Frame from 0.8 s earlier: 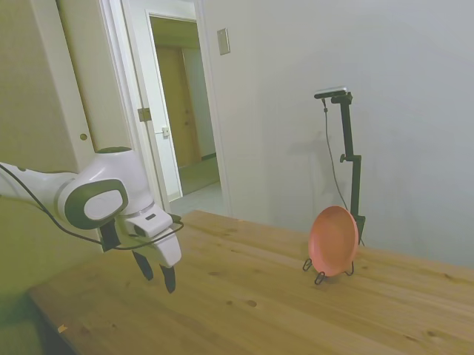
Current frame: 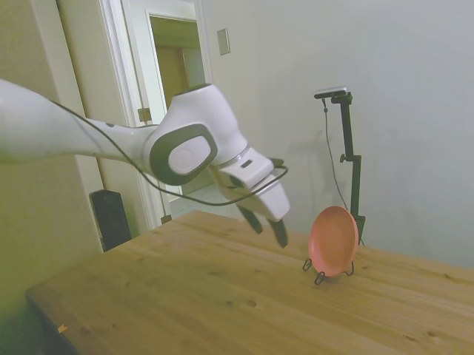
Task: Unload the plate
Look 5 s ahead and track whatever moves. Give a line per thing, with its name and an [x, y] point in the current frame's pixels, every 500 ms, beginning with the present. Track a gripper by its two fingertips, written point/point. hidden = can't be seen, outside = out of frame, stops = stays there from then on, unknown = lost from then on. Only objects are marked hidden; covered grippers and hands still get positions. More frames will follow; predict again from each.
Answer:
gripper: [276, 250]/[254, 237] [314, 216]/[290, 204] [362, 217]/[330, 216] [382, 215]/[351, 213] [374, 220]/[344, 219] [373, 219]/[342, 220] [379, 212]/[347, 217] [381, 214]/[349, 220] [380, 217]/[351, 223] [369, 220]/[350, 224] [361, 222]/[356, 223]

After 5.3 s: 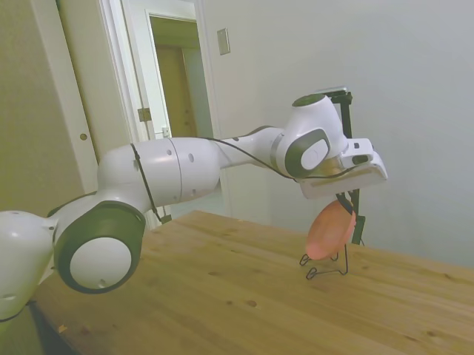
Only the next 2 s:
orange plate: [330, 229] [287, 222] [271, 246] [266, 249] [268, 249]
gripper: [356, 213]/[356, 213] [316, 214]/[316, 214] [297, 241]/[297, 241] [294, 248]/[294, 248] [297, 248]/[297, 248]

